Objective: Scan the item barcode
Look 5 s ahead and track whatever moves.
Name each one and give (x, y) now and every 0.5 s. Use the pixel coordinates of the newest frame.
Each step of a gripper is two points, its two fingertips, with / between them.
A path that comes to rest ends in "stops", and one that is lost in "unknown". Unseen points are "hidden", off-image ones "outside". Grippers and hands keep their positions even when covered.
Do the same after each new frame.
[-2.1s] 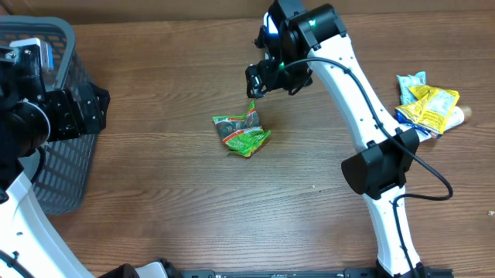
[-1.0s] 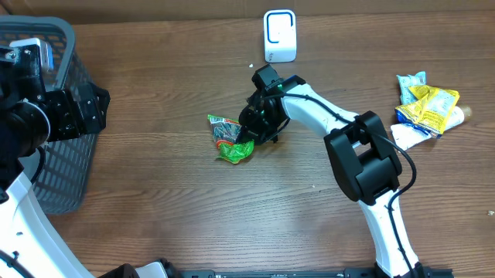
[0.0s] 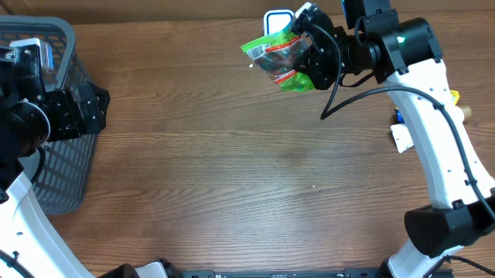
green candy bag: (281, 59) hidden hidden (306, 5) (298, 9) (295, 14) (293, 19) (292, 22) (294, 22) (338, 13) (431, 61)
robot's right gripper: (299, 68)/(299, 68) (320, 23)/(320, 23) (319, 0)/outside outside (304, 10)/(304, 10) (307, 14)/(307, 14) (300, 18)/(300, 18) (299, 20)/(299, 20) (303, 21)/(303, 21) (343, 22)/(343, 22) (455, 69)/(458, 71)

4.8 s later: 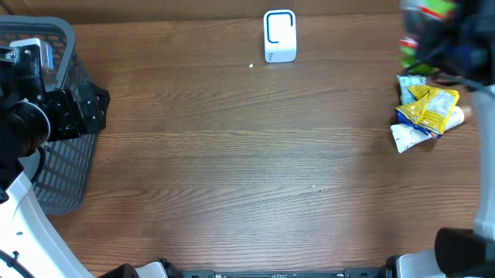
green candy bag: (424, 35) (441, 100) (452, 105) (458, 112) stops
robot's right gripper: (438, 52)/(438, 52) (438, 95)/(448, 107) (426, 29)/(447, 58) (392, 45)/(416, 65) (378, 65)/(422, 58) (393, 62)/(445, 51) (375, 77)/(429, 58) (371, 106)/(425, 89) (360, 149)/(407, 135) (355, 161)/(400, 148) (353, 164)/(396, 152)

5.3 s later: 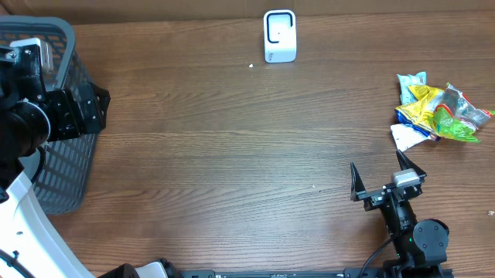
robot's left gripper: (52, 106)/(105, 96) (52, 105)/(105, 96) (47, 100)/(105, 95) (106, 112)/(159, 119) (130, 141)/(178, 145) (133, 160)/(176, 159) (136, 164)/(179, 163) stops

